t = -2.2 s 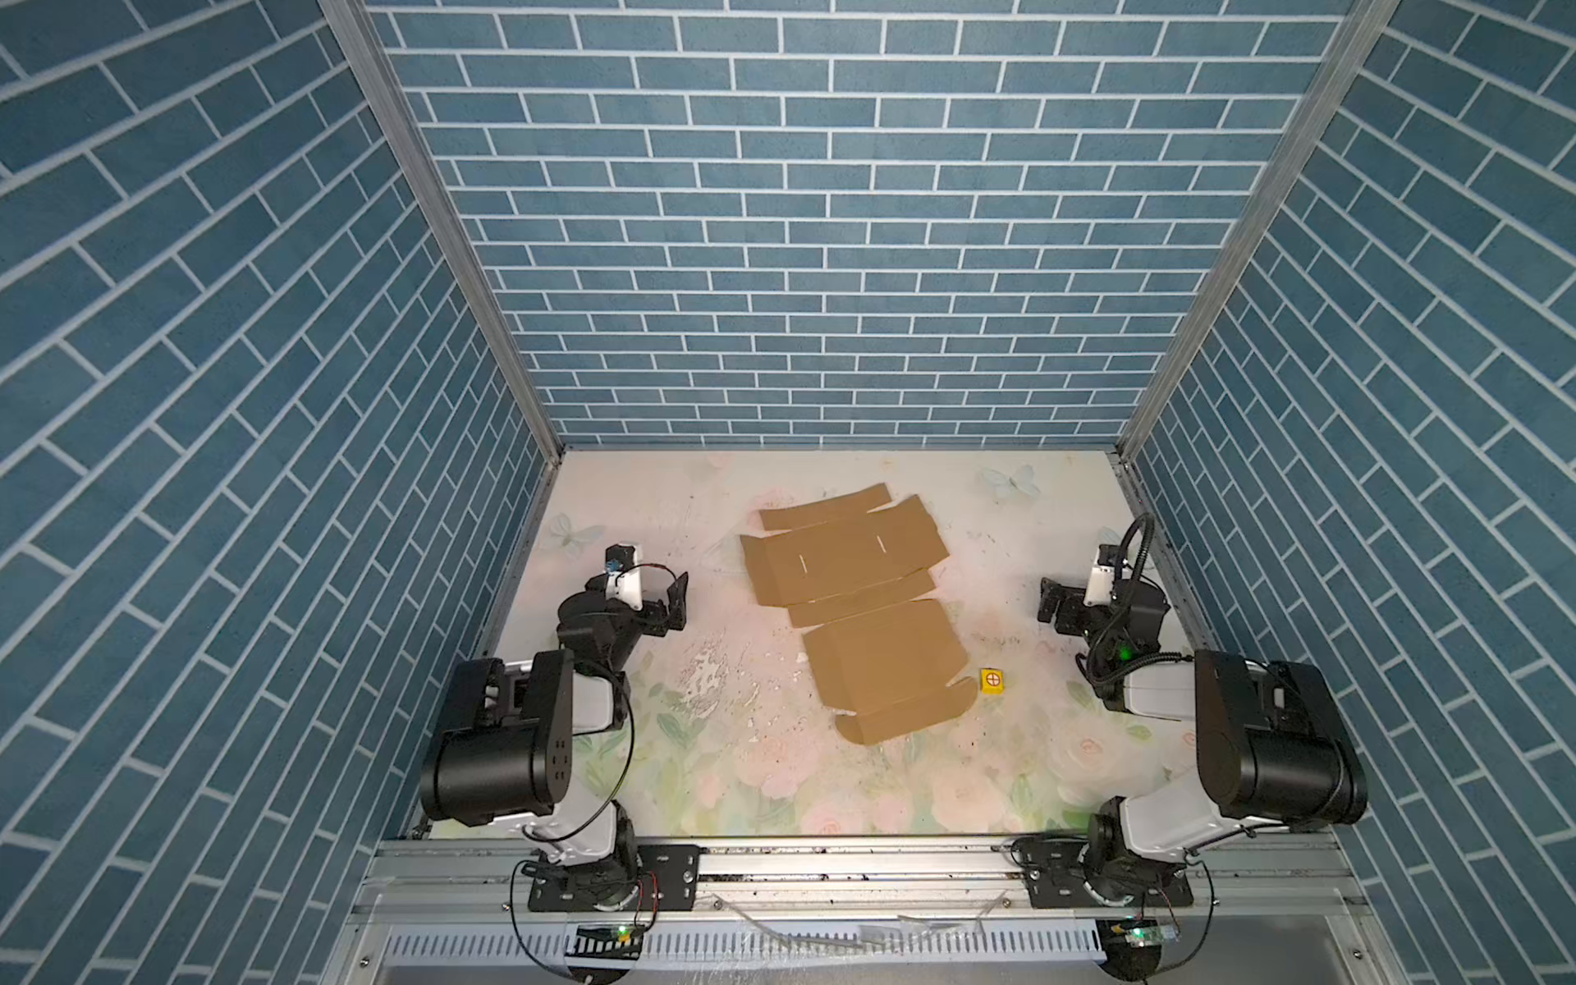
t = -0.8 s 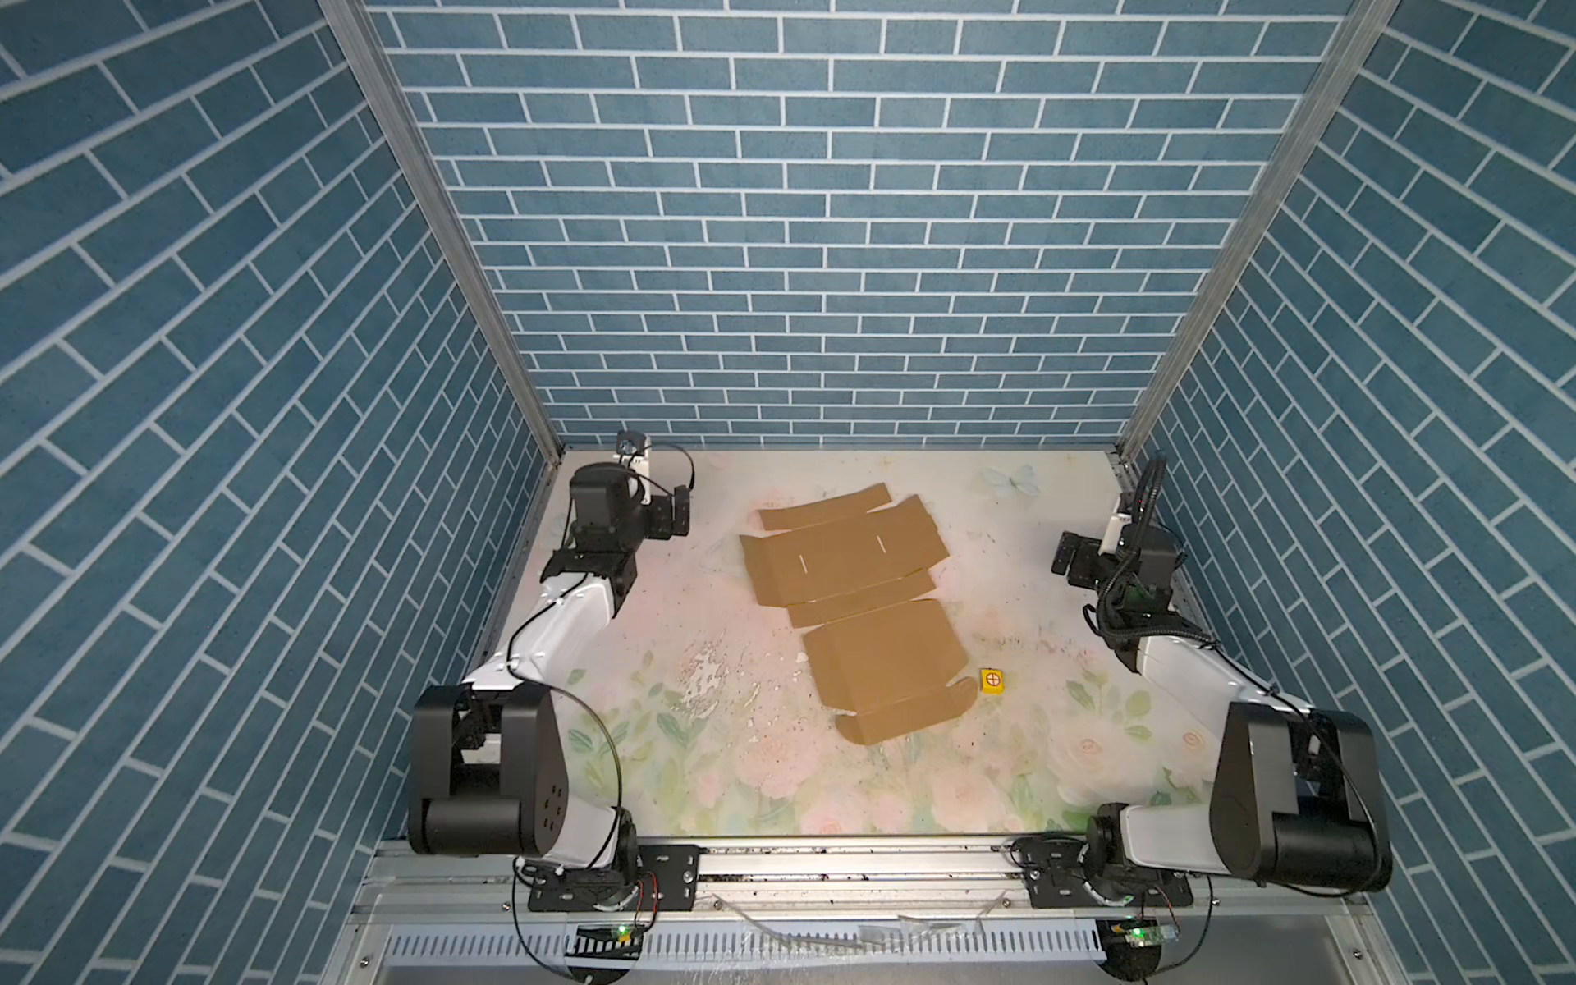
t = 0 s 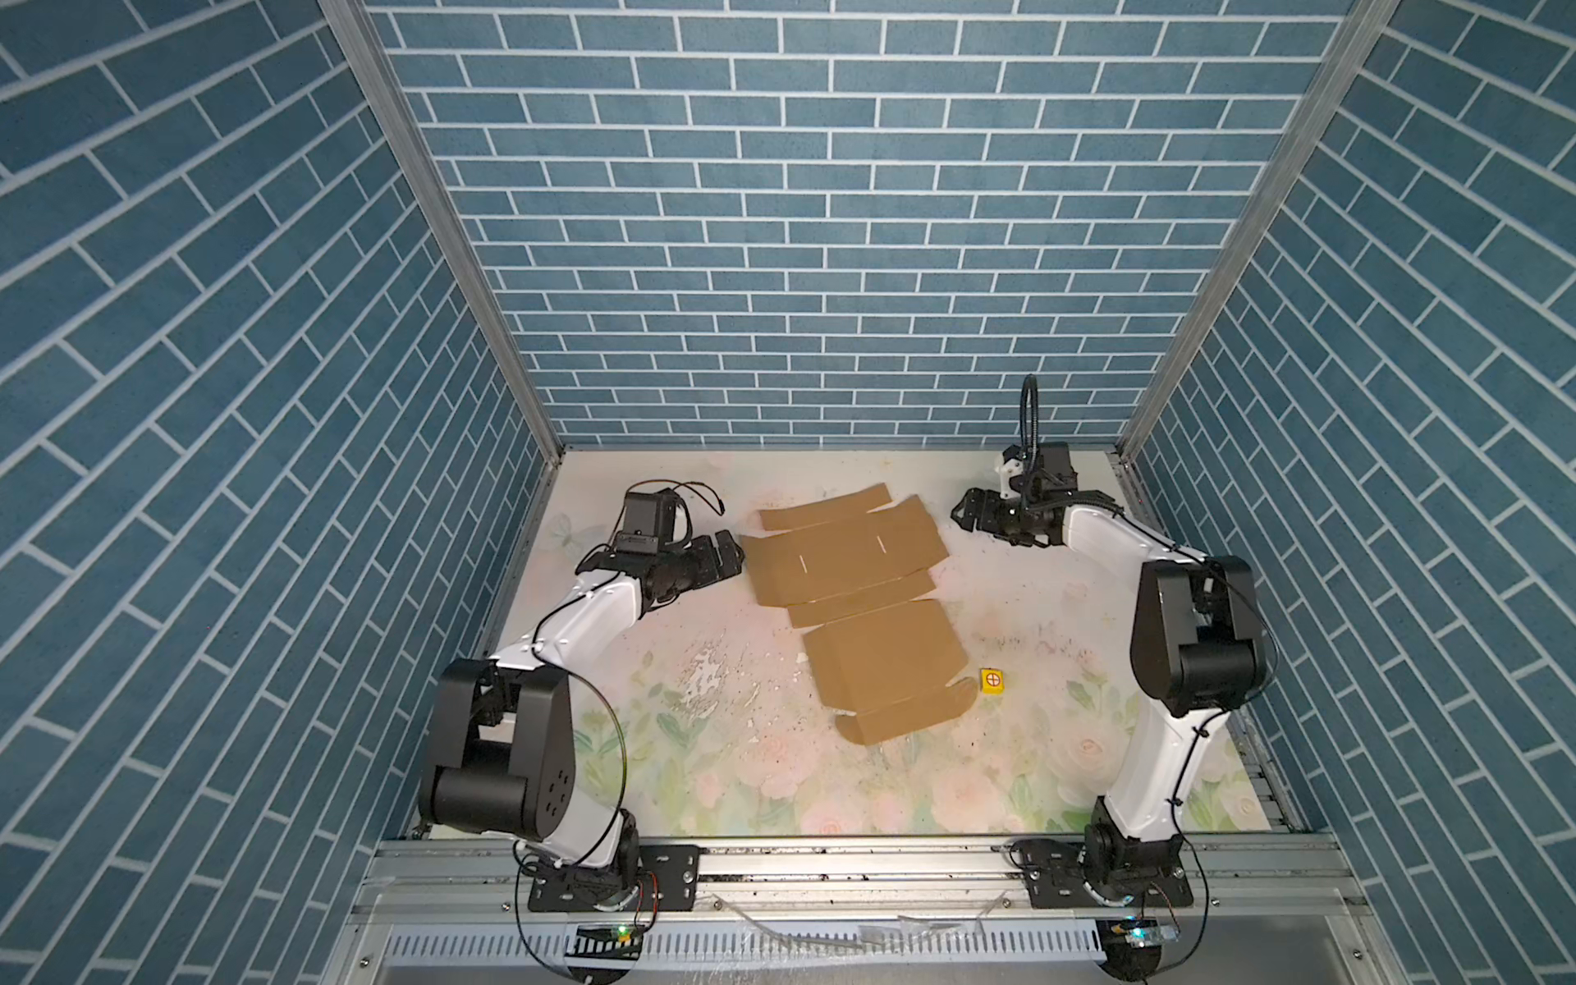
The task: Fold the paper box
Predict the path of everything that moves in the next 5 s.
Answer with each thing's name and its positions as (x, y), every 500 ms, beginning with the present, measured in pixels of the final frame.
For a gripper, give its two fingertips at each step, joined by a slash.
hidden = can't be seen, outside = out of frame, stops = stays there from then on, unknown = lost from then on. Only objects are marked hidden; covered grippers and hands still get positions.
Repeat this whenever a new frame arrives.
brown cardboard box blank: (862, 611) (860, 611) (848, 611) (829, 604) (815, 605) (800, 618) (798, 617) (796, 616) (770, 620) stops
left gripper: (729, 532)/(744, 566) (725, 515)/(740, 549) (724, 506)/(726, 534) (724, 507)/(717, 526) (727, 517)/(721, 531) (734, 532)/(729, 542) (728, 534)/(723, 543) (723, 536)/(718, 544) (708, 537)/(703, 546) stops
right gripper: (968, 492)/(953, 520) (936, 501)/(920, 527) (901, 511)/(890, 528) (870, 505)/(867, 514) (851, 503)/(851, 511) (835, 515)/(835, 522) (830, 512)/(831, 520) (826, 510)/(828, 518) (856, 516)/(857, 525) (833, 543)/(833, 553) (818, 559)/(818, 568)

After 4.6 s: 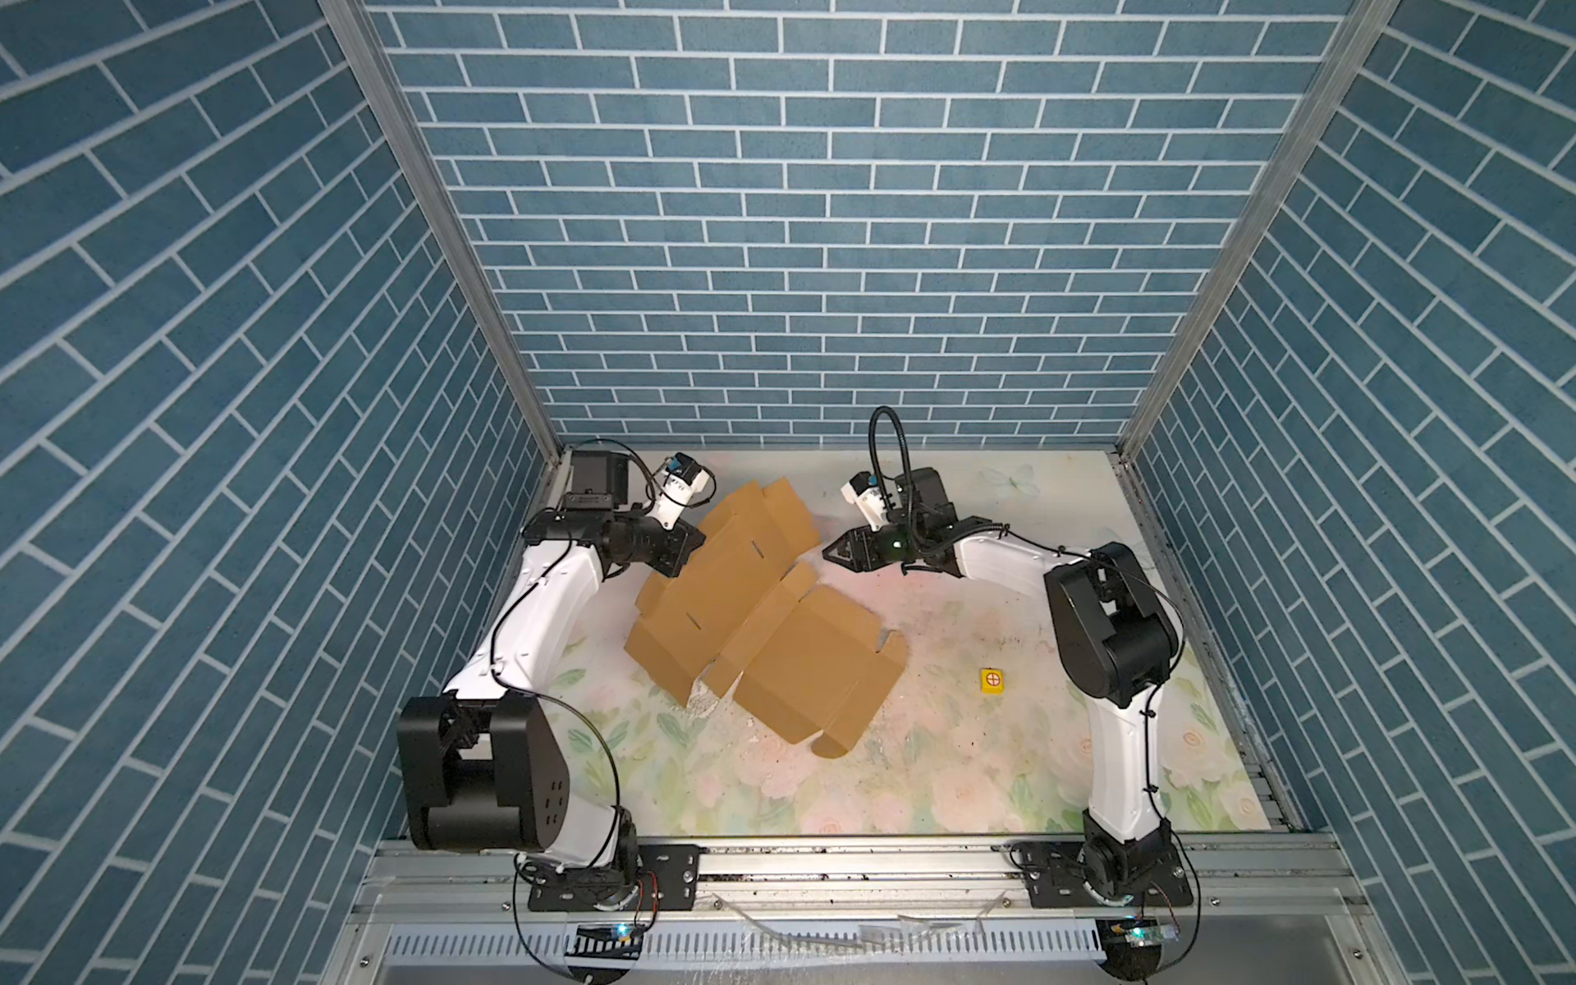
brown cardboard box blank: (761, 621) (761, 622) (761, 624) (761, 628) (766, 633) (779, 637) (787, 653) (784, 636) (777, 591) (770, 597) (767, 603)
left gripper: (704, 537)/(699, 547) (703, 542)/(697, 553) (702, 546)/(696, 560) (704, 551)/(696, 566) (717, 554)/(709, 569) (740, 558)/(732, 572) (757, 567)/(749, 580) (761, 560)/(753, 571) (759, 538)/(752, 548) stops
right gripper: (825, 549)/(825, 559) (816, 561)/(816, 570) (808, 574)/(808, 582) (801, 581)/(802, 590) (799, 578)/(802, 589) (801, 576)/(805, 587) (800, 576)/(803, 586) (815, 538)/(820, 548) (847, 488)/(852, 498) (853, 495)/(857, 505) (853, 507)/(856, 517)

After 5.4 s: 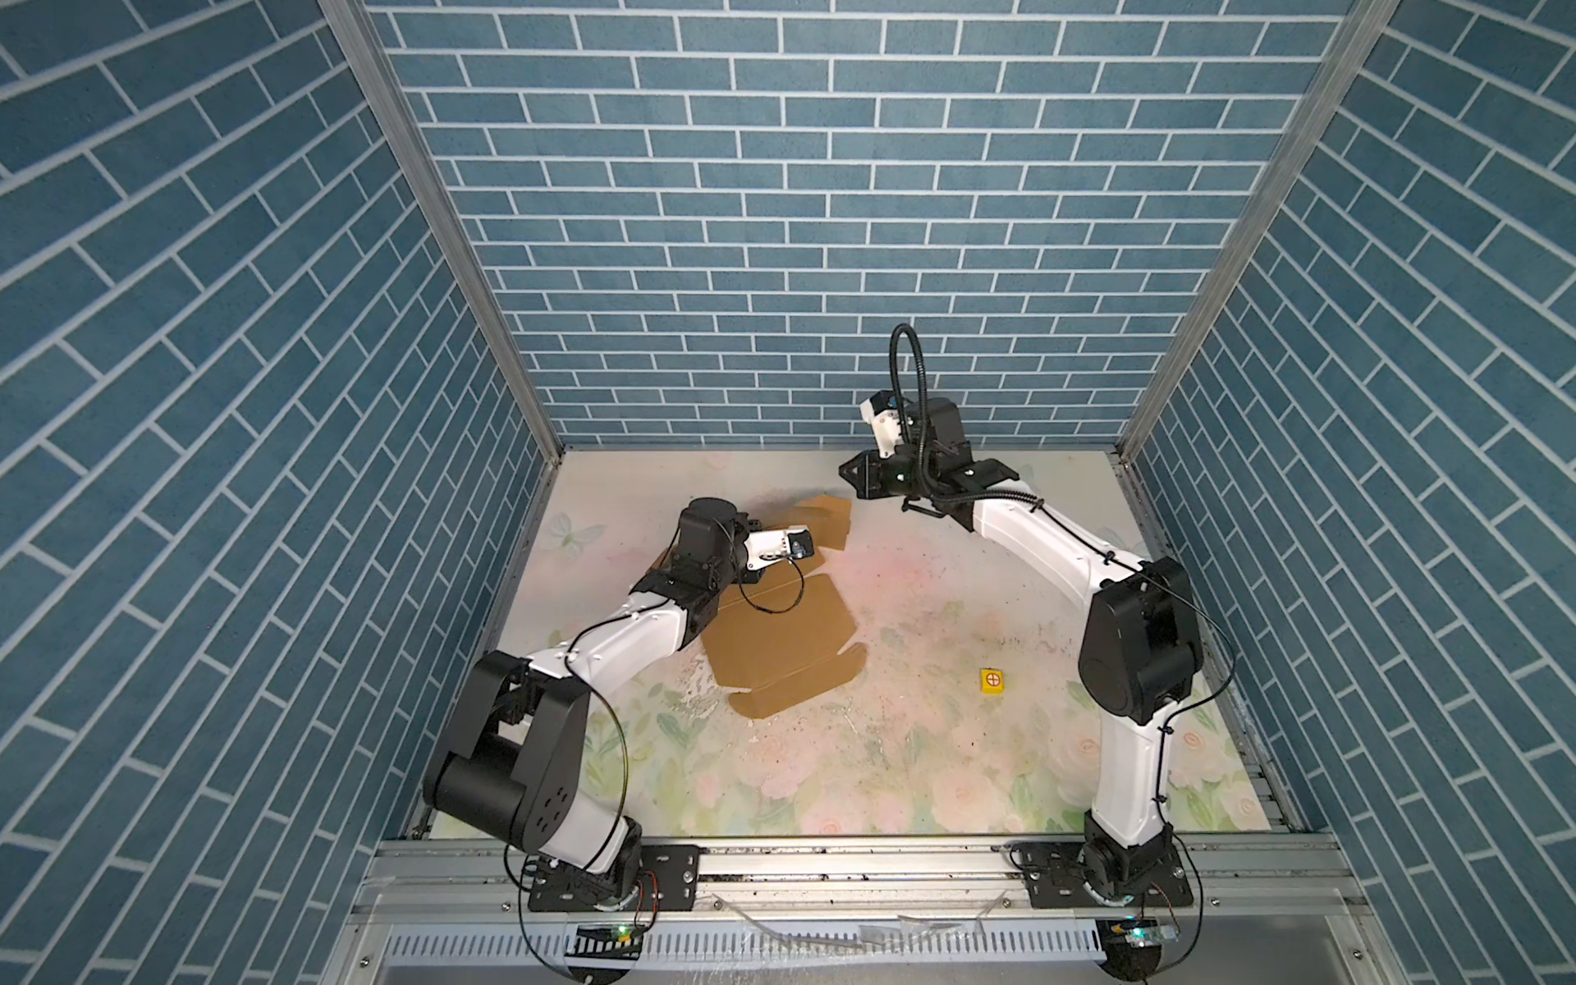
right gripper: (840, 468)/(842, 478) (808, 507)/(810, 517) (815, 520)/(818, 529) (823, 532)/(825, 542) (830, 544)/(832, 554) (816, 552)/(819, 562) (797, 556)/(799, 566) (829, 531)/(830, 541) (841, 500)/(843, 508) (841, 503)/(844, 517) (841, 521)/(843, 539)

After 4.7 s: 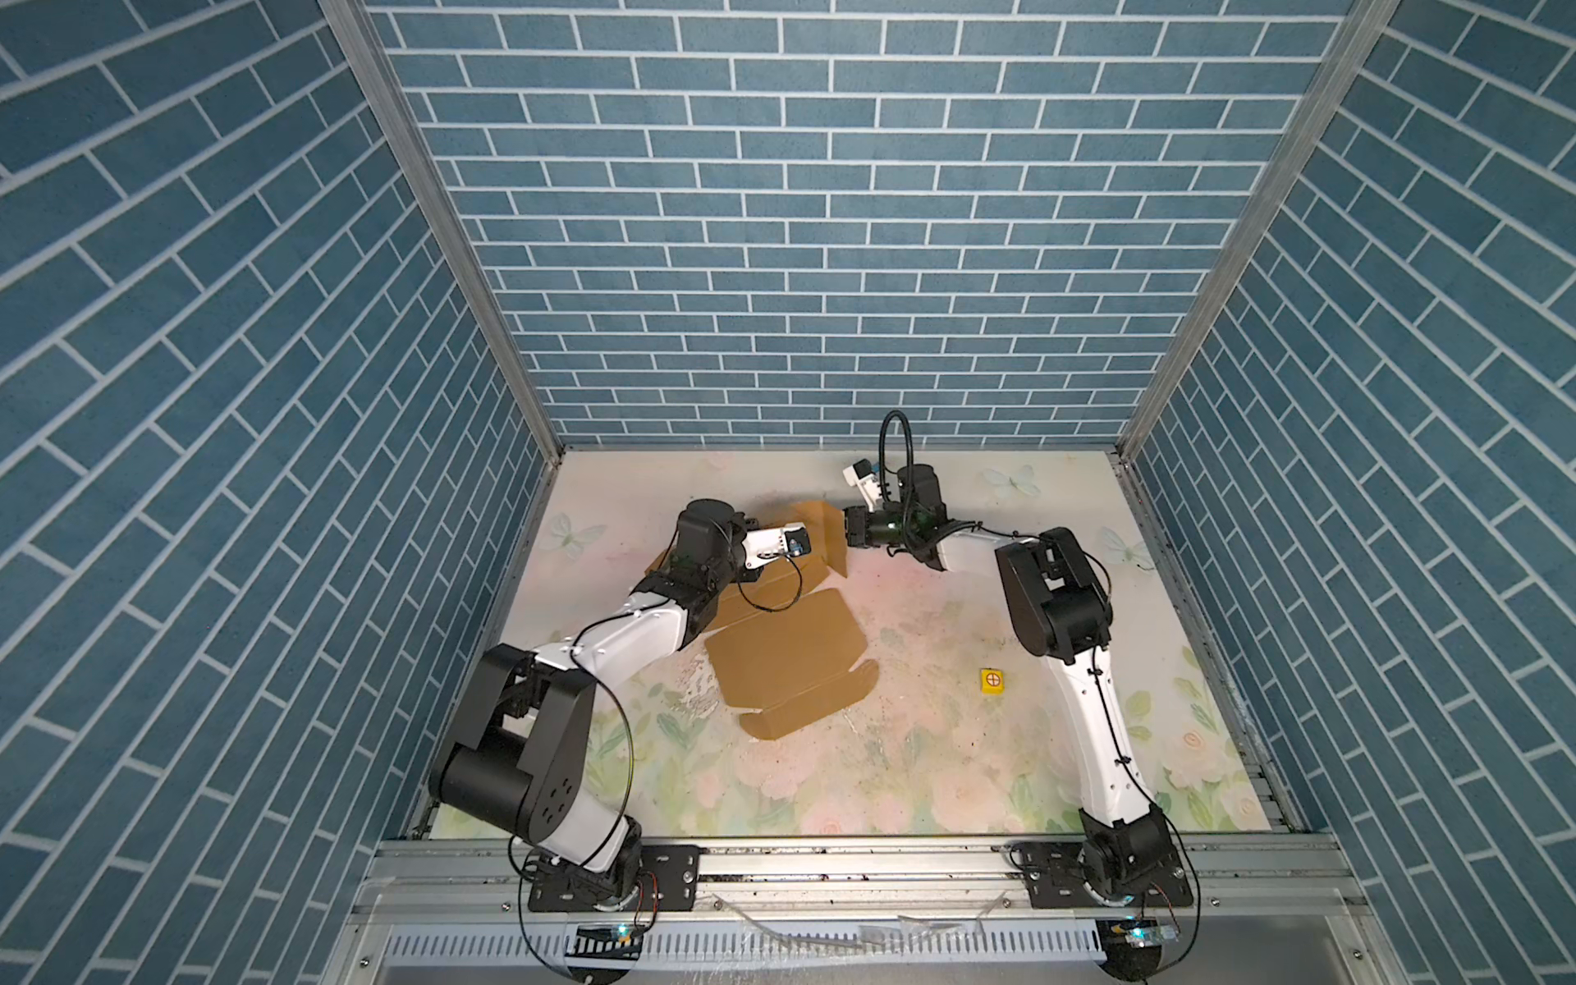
brown cardboard box blank: (773, 618) (770, 631) (770, 645) (774, 658) (776, 664) (774, 662) (760, 640) stops
right gripper: (845, 517)/(847, 537) (837, 525)/(840, 541) (823, 542)/(826, 553) (813, 546)/(815, 556) (805, 562)/(808, 572) (803, 573)/(805, 583) (802, 578)/(804, 589) (805, 575)/(808, 590) (803, 569)/(808, 584) (801, 569)/(805, 584) (789, 555)/(796, 572)

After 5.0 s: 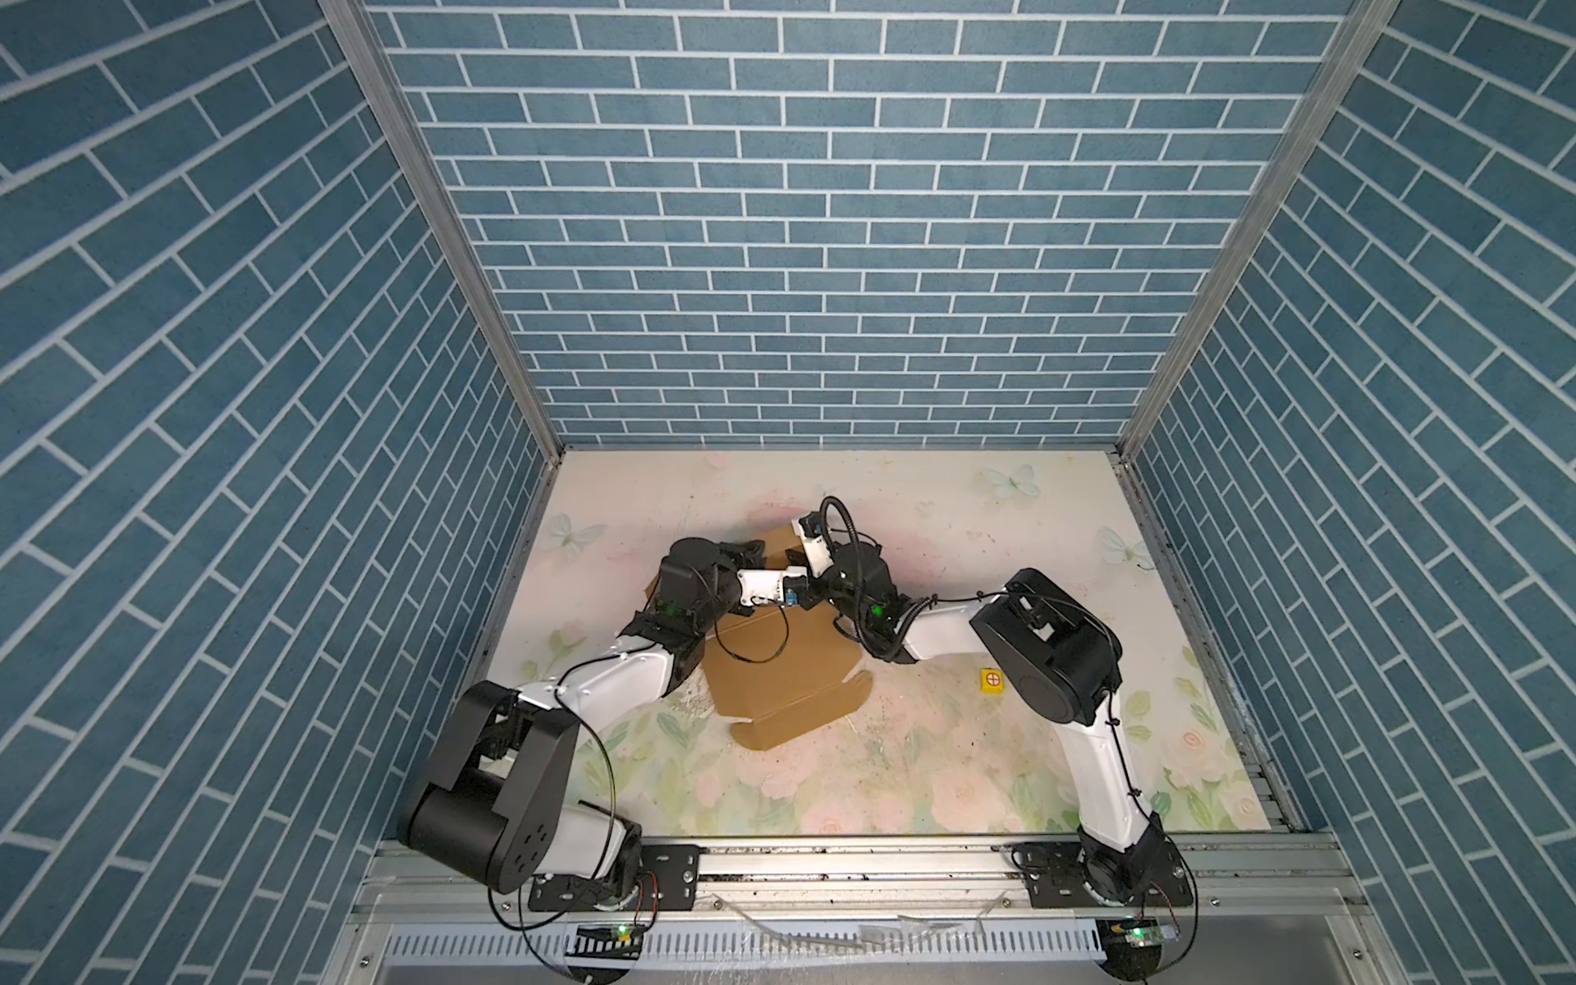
brown cardboard box blank: (766, 635) (811, 612) (814, 643) (805, 677) (803, 675) (803, 675) (805, 670) (805, 670) (801, 670) (803, 668) (813, 662)
left gripper: (763, 542)/(756, 552) (749, 518)/(755, 599) (752, 559)/(738, 584) (775, 571)/(768, 583) (788, 566)/(781, 578) (792, 564)/(785, 575) (793, 564)/(785, 574) (793, 564)/(785, 574) (793, 564)/(785, 574) (746, 550)/(745, 563) (754, 569)/(750, 583)
right gripper: (788, 554)/(795, 571) (820, 528)/(827, 540) (802, 557)/(805, 564) (784, 588)/(786, 596) stops

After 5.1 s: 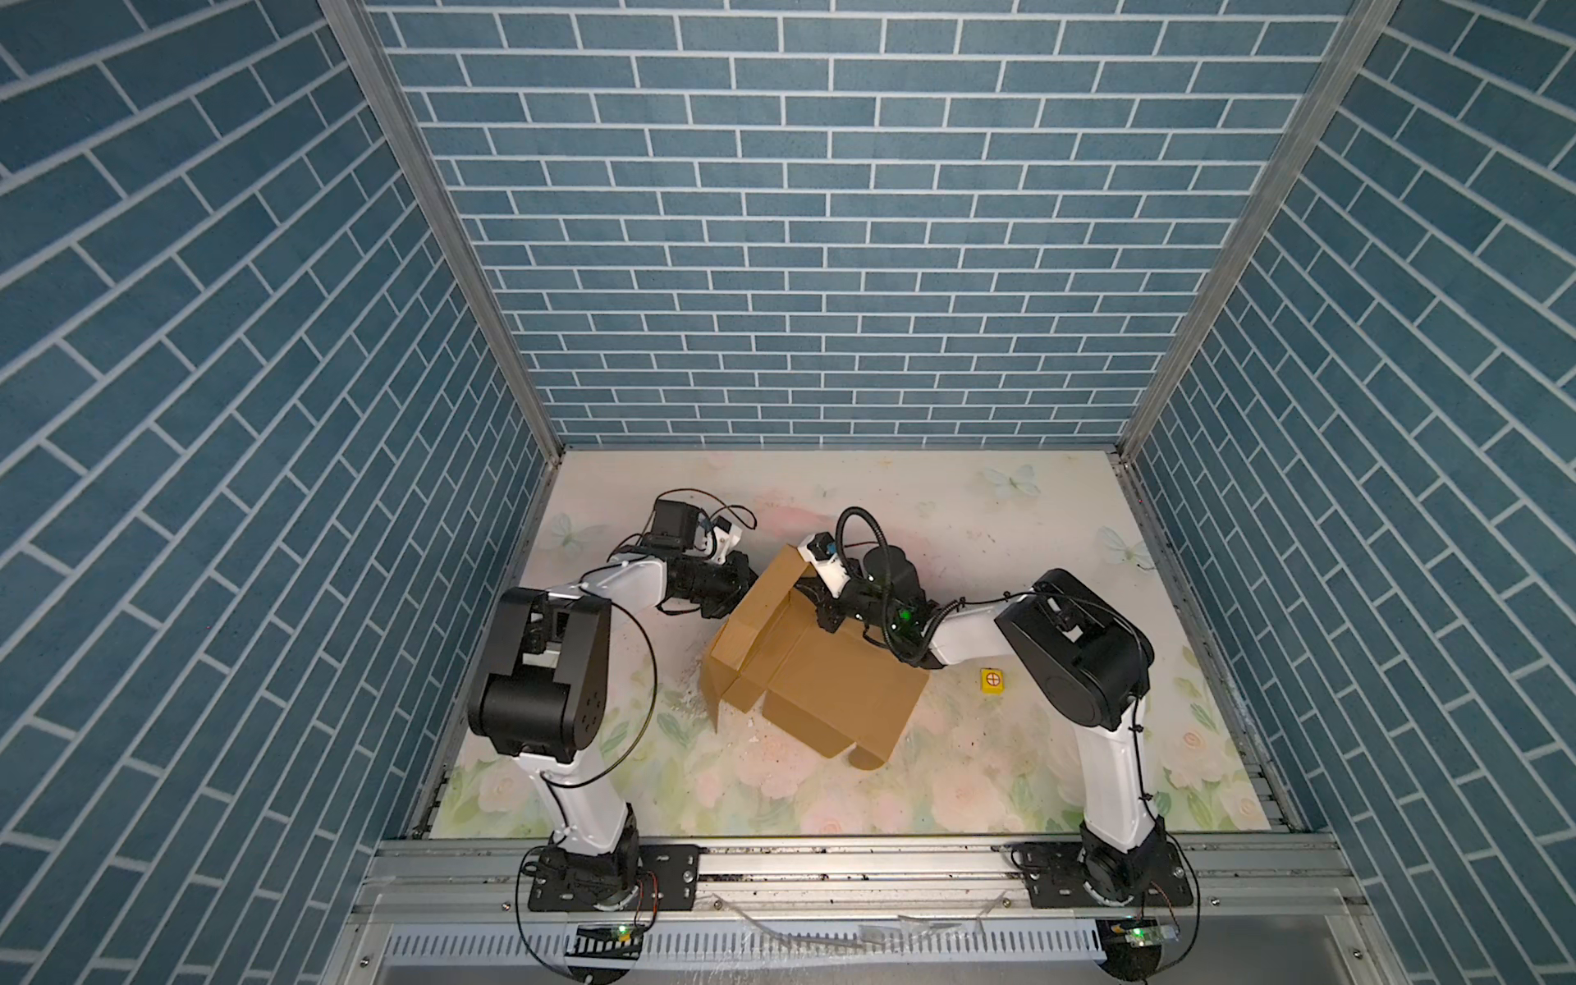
brown cardboard box blank: (815, 660) (813, 660) (810, 660) (810, 660) (810, 660) (810, 660) (809, 659) (808, 657) (798, 632) (818, 614) (844, 604)
left gripper: (756, 574)/(751, 589) (756, 574)/(751, 589) (736, 561)/(736, 574) (748, 546)/(746, 558) (759, 559)/(754, 568) (761, 564)/(756, 574) (760, 564)/(755, 574) (759, 564)/(753, 574) (735, 508)/(730, 520) (749, 506)/(744, 518) (761, 520)/(756, 531)
right gripper: (795, 581)/(798, 589) (795, 579)/(798, 586) (814, 601)/(818, 609) (872, 627)/(875, 640) (917, 665)/(919, 680) (909, 657)/(909, 670) (912, 657)/(913, 667) (914, 657)/(916, 665) (914, 605)/(916, 612) (935, 587)/(937, 595) (952, 588)/(954, 598)

